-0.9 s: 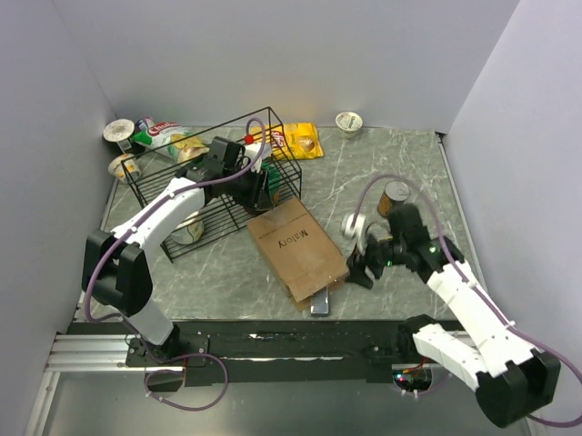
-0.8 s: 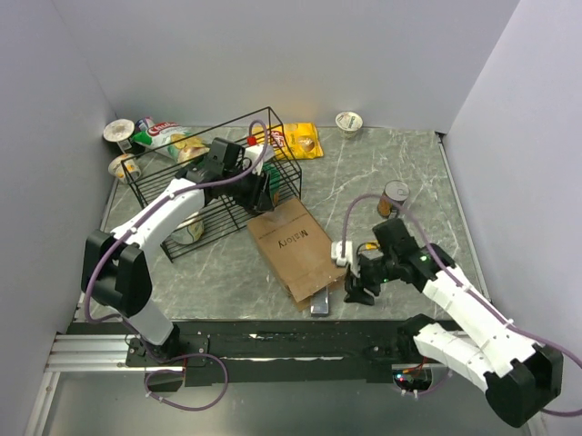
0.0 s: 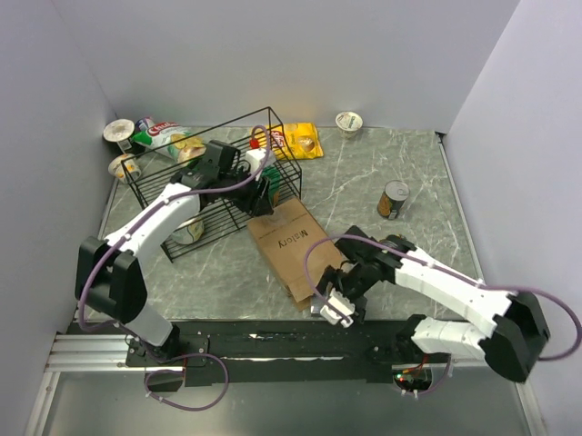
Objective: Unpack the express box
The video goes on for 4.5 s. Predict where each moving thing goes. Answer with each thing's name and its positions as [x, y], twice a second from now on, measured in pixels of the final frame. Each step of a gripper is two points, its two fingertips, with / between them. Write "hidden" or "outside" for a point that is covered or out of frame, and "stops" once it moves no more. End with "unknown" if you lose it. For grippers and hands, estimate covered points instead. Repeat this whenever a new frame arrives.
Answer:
brown cardboard box: [296, 252] [296, 251] [298, 249] [314, 246] [321, 245] [315, 248] [312, 249] [314, 251] [302, 252] [295, 249]
slim silver box: [318, 289] hidden hidden hidden hidden [368, 272] [374, 275] [384, 282] [405, 279] [407, 279]
robot's left gripper: [263, 204]/[272, 211] [253, 202]/[262, 210] [261, 197]/[270, 204] [305, 225]/[309, 232] [298, 228]/[303, 234] [299, 222]/[305, 229] [311, 219]/[316, 227] [307, 232]/[312, 239] [294, 235]/[297, 240] [284, 184]/[297, 207]
robot's right gripper: [338, 312]/[316, 293] [338, 316]/[311, 306] [333, 311]/[312, 303] [353, 306]/[339, 299] [381, 300]/[369, 285] [352, 278]/[361, 252] [361, 288]/[374, 263] [383, 293]/[387, 282] [410, 295]/[415, 283] [401, 227]/[428, 209]

